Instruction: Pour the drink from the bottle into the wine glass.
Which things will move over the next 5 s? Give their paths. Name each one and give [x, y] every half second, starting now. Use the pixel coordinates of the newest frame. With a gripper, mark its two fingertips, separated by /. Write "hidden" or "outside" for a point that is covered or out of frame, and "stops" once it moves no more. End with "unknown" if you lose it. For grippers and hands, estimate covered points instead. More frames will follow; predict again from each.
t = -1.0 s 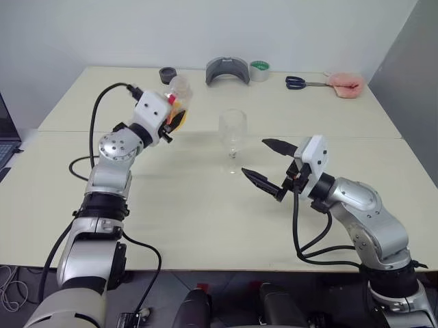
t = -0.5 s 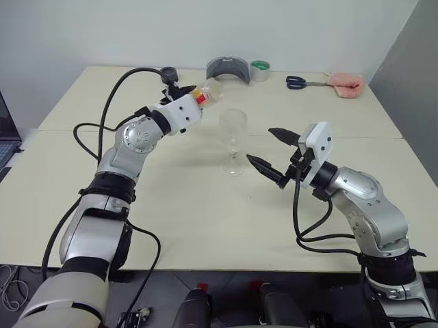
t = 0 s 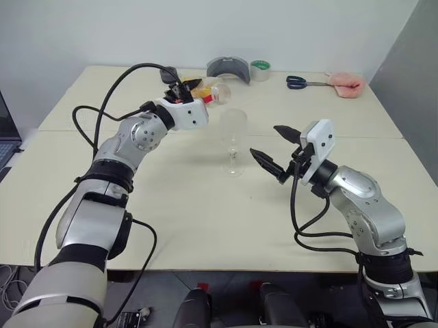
clear plastic juice bottle with red stripe: [203, 91] [205, 87] [202, 79] [201, 75] [201, 72] [199, 67] [198, 66] [201, 66] [205, 66] [175, 93] [145, 128]
left gripper: [203, 79]/[194, 105] [204, 73]/[194, 98] [203, 63]/[191, 89] [203, 60]/[190, 86] [203, 57]/[189, 83] [200, 52]/[187, 78] [200, 51]/[186, 77] [202, 50]/[188, 77] [203, 50]/[192, 77] [182, 92]/[160, 97] [155, 129]/[129, 130]
right gripper: [273, 126]/[250, 148] [274, 125]/[250, 147] [274, 127]/[250, 149] [273, 128]/[250, 150] [271, 132]/[248, 154] [269, 134]/[247, 157] [268, 135]/[246, 158] [268, 135]/[246, 158] [268, 135]/[246, 158] [250, 145]/[232, 172] [237, 147]/[220, 178]

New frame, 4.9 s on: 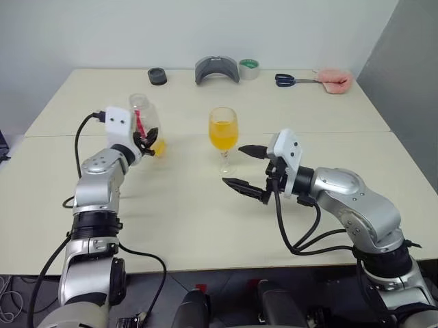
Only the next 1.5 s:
clear plastic juice bottle with red stripe: [147, 126] [136, 137] stops
left gripper: [157, 127]/[131, 127] [147, 139]/[121, 141] [157, 152]/[114, 150] [154, 168]/[107, 169]
right gripper: [238, 148]/[222, 179] [233, 143]/[215, 172] [238, 144]/[220, 170] [282, 151]/[259, 165]

